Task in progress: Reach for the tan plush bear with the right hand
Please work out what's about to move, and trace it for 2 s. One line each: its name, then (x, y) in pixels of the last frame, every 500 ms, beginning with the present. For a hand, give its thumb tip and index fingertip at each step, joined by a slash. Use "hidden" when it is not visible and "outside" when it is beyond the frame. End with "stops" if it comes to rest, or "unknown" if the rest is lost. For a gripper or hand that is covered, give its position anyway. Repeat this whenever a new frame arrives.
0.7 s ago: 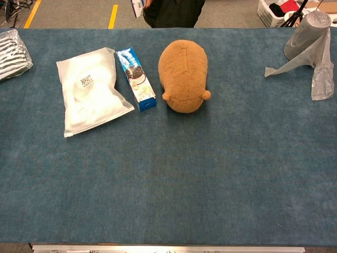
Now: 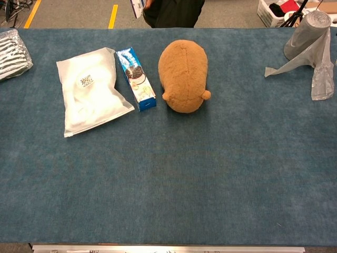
robot hand: outside (285, 73)/(287, 69) (221, 84)/(224, 81) (193, 95)/(195, 92) (191, 97)/(193, 94)

